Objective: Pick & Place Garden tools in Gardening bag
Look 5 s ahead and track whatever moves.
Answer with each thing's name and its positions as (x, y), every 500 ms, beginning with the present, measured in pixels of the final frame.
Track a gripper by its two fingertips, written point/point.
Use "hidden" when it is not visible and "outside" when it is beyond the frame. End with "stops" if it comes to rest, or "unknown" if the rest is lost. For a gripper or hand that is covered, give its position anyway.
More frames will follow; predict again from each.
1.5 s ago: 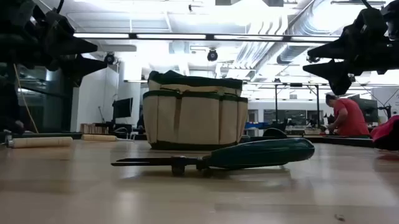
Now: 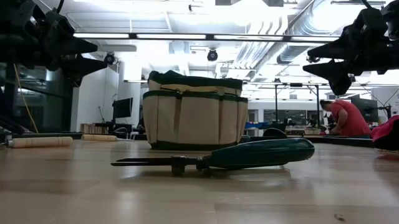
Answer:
robot's right gripper: (308, 56)/(304, 68) (308, 56)/(304, 68) (308, 54)/(304, 68) (308, 53)/(305, 69) (309, 61)/(303, 76) (321, 67)/(304, 77) (313, 89)/(289, 87) (308, 138)/(280, 129) (300, 157)/(274, 148) (295, 151)/(268, 142) (290, 148)/(264, 140)

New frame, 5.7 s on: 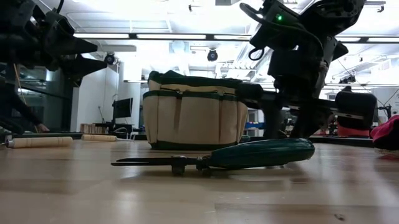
green long-bladed garden snips: (226, 156) (226, 156) (226, 157) (214, 157) (219, 132) (231, 103) (246, 87) (260, 71) (270, 60) (273, 57) (266, 64)
robot's right gripper: (284, 159)/(269, 155) (289, 163)/(283, 161) (290, 163)/(289, 163) (272, 104)/(272, 104) (254, 37)/(253, 37) outside outside outside outside outside outside

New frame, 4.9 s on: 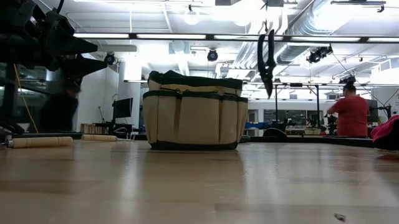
green long-bladed garden snips: (267, 62) (263, 70) (235, 65) (239, 60) (237, 58) (236, 58) (237, 59) (238, 60) (242, 62) (245, 65) (247, 67)
robot's right gripper: outside (259, 0)/(259, 0) outside outside outside outside outside outside outside outside outside

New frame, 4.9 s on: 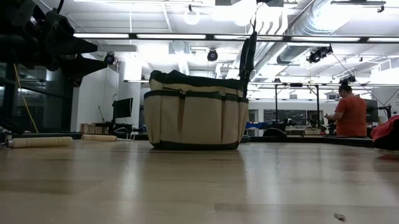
green long-bladed garden snips: (247, 66) (247, 72) (247, 82) (243, 88) (239, 95) (240, 102) stops
robot's right gripper: outside (261, 6)/(261, 5) (252, 15)/(252, 14) (242, 18)/(242, 18) (246, 24)/(246, 24) (240, 39)/(240, 39) (238, 38)/(238, 38) (237, 36)/(240, 37) (243, 20)/(249, 22) (250, 49)/(255, 49) (248, 79)/(252, 79)

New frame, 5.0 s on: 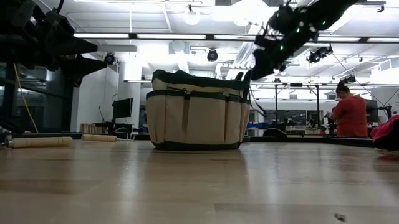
dark green pruning shears: (237, 139) (237, 139) (237, 139) (237, 139) (237, 139) (237, 139) (238, 139) (249, 126) (244, 80) (236, 40) (226, 9)
robot's right gripper: (248, 79)/(252, 79) (247, 112)/(248, 110) (247, 122)/(246, 120) (247, 135)/(245, 133) (246, 138)/(243, 136) (244, 139)/(240, 137) (251, 143)/(250, 142) (256, 120)/(256, 120) (253, 79)/(254, 78) (249, 46)/(250, 46) (231, 6)/(231, 8)

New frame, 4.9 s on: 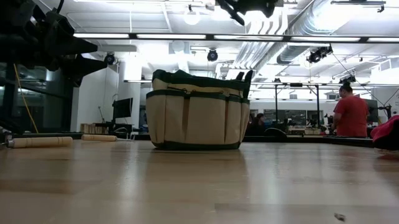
dark green pruning shears: (229, 9) (217, 12) (205, 11) (188, 5) (185, 2) (185, 1) (185, 1) (185, 1) (185, 1) (187, 2) (189, 1)
robot's left gripper: (105, 67)/(97, 53) (106, 67)/(97, 51) (109, 54)/(103, 37) (115, 18)/(105, 5) outside outside outside outside outside outside outside
robot's right gripper: (234, 9)/(235, 10) (223, 15)/(223, 17) (218, 11)/(218, 13) outside/(195, 2) outside outside outside outside outside outside outside

